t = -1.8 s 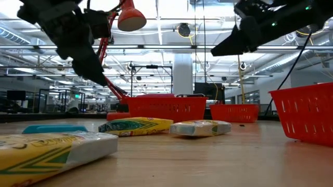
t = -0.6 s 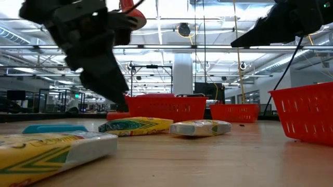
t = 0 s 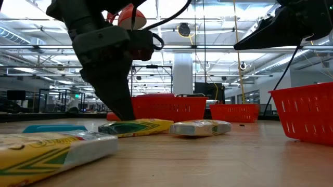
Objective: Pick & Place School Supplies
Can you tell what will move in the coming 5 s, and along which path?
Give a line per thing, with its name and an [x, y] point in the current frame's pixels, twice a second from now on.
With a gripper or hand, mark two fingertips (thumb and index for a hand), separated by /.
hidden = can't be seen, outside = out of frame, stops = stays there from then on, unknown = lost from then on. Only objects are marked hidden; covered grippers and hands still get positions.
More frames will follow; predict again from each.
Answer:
yellow crayon box: [136, 128] [136, 127] [136, 127] [138, 126] [135, 124] [104, 91] [143, 85] [158, 78] [172, 71] [177, 68] [183, 50]
robot's left gripper: [130, 124]/[132, 122] [128, 127]/[131, 119] [130, 146]/[135, 143] [122, 147]/[125, 147] [112, 149]/[112, 149] [111, 95]/[111, 94] [146, 87]/[147, 87] [170, 62]/[171, 62] [177, 71]/[177, 71] [181, 69]/[182, 69] [193, 45]/[194, 45]
robot's right gripper: [239, 58]/[235, 57] [240, 58]/[235, 58] [240, 58]/[235, 58] [239, 58]/[235, 58] [239, 58]/[235, 58] [235, 60]/[232, 61] [213, 59]/[210, 64] [191, 68]/[192, 71] [188, 70]/[191, 72] [187, 70]/[190, 73] [200, 59]/[203, 64]

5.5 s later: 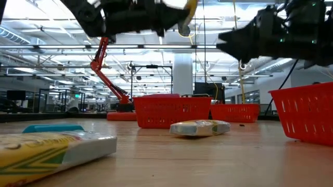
yellow crayon box: [188, 14] [194, 24] [194, 31] [194, 31] [193, 32] [191, 38] [192, 44] [198, 54] [206, 68] [215, 84] [224, 99]
robot's left gripper: [191, 15]/[191, 13] [196, 26]/[196, 24] [196, 32]/[196, 31] [196, 33]/[196, 31] [195, 33]/[195, 32] [195, 40]/[195, 37] [194, 47]/[194, 43] [179, 45]/[178, 41] [150, 52]/[149, 48] stops
robot's right gripper: [216, 49]/[216, 56] [200, 38]/[198, 47] [188, 27]/[187, 37] [188, 32]/[186, 38] [187, 34]/[187, 37] [187, 39]/[187, 41] [187, 46]/[187, 48] [191, 53]/[192, 54] [209, 73]/[211, 73] [220, 95]/[221, 95] [219, 101]/[223, 101]

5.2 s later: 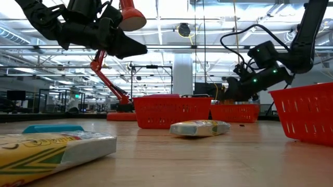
red plastic basket with supplies: [172, 113] [172, 113] [172, 113] [172, 113] [172, 113] [172, 113] [173, 113] [178, 113] stops
robot's left gripper: [148, 51]/[147, 49] [148, 52]/[147, 50] [140, 67]/[138, 64] [143, 48]/[135, 32] [175, 105]/[177, 96] [188, 111]/[200, 102] [192, 123]/[206, 116] [193, 83]/[202, 73] [153, 34]/[159, 29] [135, 59]/[139, 57] [134, 59]/[139, 56]
robot's right gripper: [220, 104]/[226, 105] [221, 93]/[226, 96] [214, 76]/[210, 79] [225, 71]/[217, 72] [266, 52]/[250, 55] [289, 52]/[267, 57] [289, 52]/[267, 56] [288, 48]/[263, 53] [230, 85]/[212, 85] [209, 124]/[192, 119] [216, 145]/[198, 137]

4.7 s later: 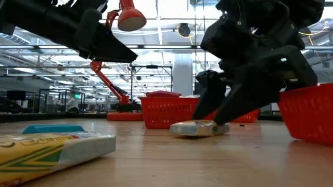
yellow crayon box with white end: [200, 128] [200, 121] [200, 115] [201, 72] [207, 69] [222, 92] hidden hidden hidden hidden hidden
robot's left gripper: [134, 59]/[139, 57] [134, 59]/[139, 56] [134, 59]/[139, 57] [134, 59]/[139, 57] [134, 60]/[138, 58] [132, 53]/[137, 51] [131, 51]/[135, 50] [131, 52]/[135, 51] [122, 73]/[122, 70] [47, 71]/[31, 58] outside
robot's right gripper: [211, 137]/[194, 131] [213, 144]/[200, 138] [213, 139]/[207, 137] [201, 67]/[198, 67] [209, 78]/[209, 76] [229, 99]/[230, 98] [237, 109]/[238, 108] [229, 106]/[234, 103] [204, 78]/[202, 79] [214, 60]/[209, 62] [222, 58]/[214, 60]

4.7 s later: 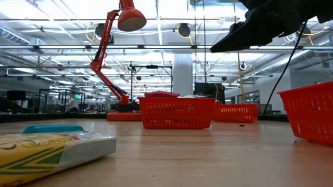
yellow crayon box: hidden hidden hidden hidden hidden hidden hidden [31, 53] [141, 47] [183, 41] [197, 39]
robot's left gripper: outside outside outside outside outside outside outside [24, 60]/[23, 58] [155, 53]/[157, 52] [187, 41]/[188, 40] [200, 41]/[201, 40]
robot's right gripper: [217, 57]/[211, 59] [227, 65]/[218, 65] [246, 70]/[229, 67] [261, 76]/[239, 73] [263, 78]/[240, 74] [262, 77]/[240, 74] [253, 73]/[234, 70] [233, 79]/[222, 76] [219, 67]/[213, 69] [211, 46]/[206, 54] [200, 41]/[197, 49]

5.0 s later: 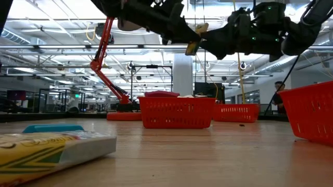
yellow crayon box: [197, 39] [203, 46] [202, 47] [206, 61] [219, 81] [223, 95] [223, 103] stops
red plastic basket: [235, 113] [235, 113] [235, 113] [235, 113] [235, 113] [235, 113] [237, 113] [240, 113] [241, 113] stops
passerby's hand: outside outside outside [257, 106]/[255, 110] outside outside [79, 101]/[76, 106] outside outside outside outside
robot's left gripper: [200, 41]/[201, 40] [207, 45]/[208, 44] [205, 46]/[207, 45] [196, 55]/[200, 52] [174, 53]/[176, 49] [139, 52]/[141, 47] [135, 49]/[137, 45] stops
robot's right gripper: [200, 41]/[197, 49] [197, 39]/[194, 45] [196, 47]/[195, 48] [198, 59]/[198, 60] [210, 80]/[211, 80] [216, 90]/[217, 91] [217, 102]/[218, 103] [217, 104]/[222, 106] [214, 95]/[219, 97] [216, 86]/[220, 87] [213, 88]/[213, 88]

